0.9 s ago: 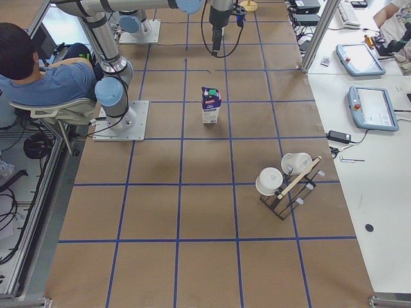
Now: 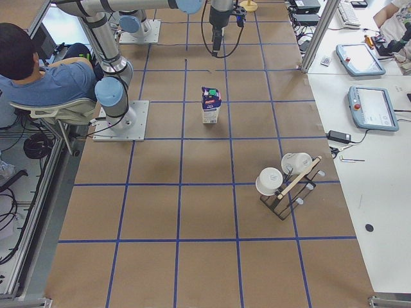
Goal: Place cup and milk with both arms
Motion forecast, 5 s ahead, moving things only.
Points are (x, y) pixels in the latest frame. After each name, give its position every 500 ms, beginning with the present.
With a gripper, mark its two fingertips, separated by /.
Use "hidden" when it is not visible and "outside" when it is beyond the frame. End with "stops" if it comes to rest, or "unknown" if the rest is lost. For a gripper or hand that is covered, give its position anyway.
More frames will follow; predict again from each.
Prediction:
robot's left gripper: outside outside outside outside outside (219, 2)/(219, 11) (217, 19)/(215, 28) (216, 26)/(215, 31) (218, 26)/(217, 26) (219, 29)/(219, 30) (212, 47)/(213, 47)
robot's right gripper: (214, 43)/(214, 56) (214, 43)/(214, 56) (214, 43)/(214, 56) (214, 43)/(215, 56) (216, 48)/(217, 62) (219, 66)/(223, 80) (215, 80)/(218, 95) (215, 83)/(216, 98) (214, 85)/(215, 100) (212, 87)/(213, 101) (212, 91)/(212, 100)

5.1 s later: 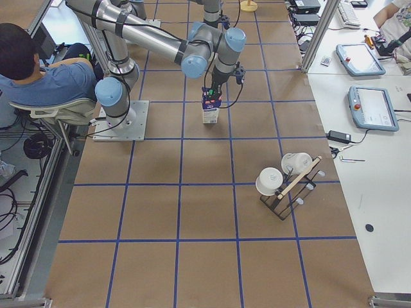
blue and white milk carton: (211, 105) (215, 105) (218, 102) (216, 95) (215, 87) (210, 75) (207, 72) stops
robot's left gripper: (208, 53)/(208, 53) (200, 62)/(200, 62) (203, 59)/(206, 64) (219, 34)/(224, 42) (219, 5)/(222, 12) outside outside stops
robot's right gripper: (212, 92)/(213, 99) (216, 90)/(217, 96) (219, 88)/(219, 94) (218, 85)/(218, 91) (215, 73)/(215, 78) (211, 61)/(210, 66) (207, 55)/(206, 60) (205, 56)/(204, 61) (205, 56)/(204, 61) (209, 49)/(208, 61) (215, 45)/(214, 57)

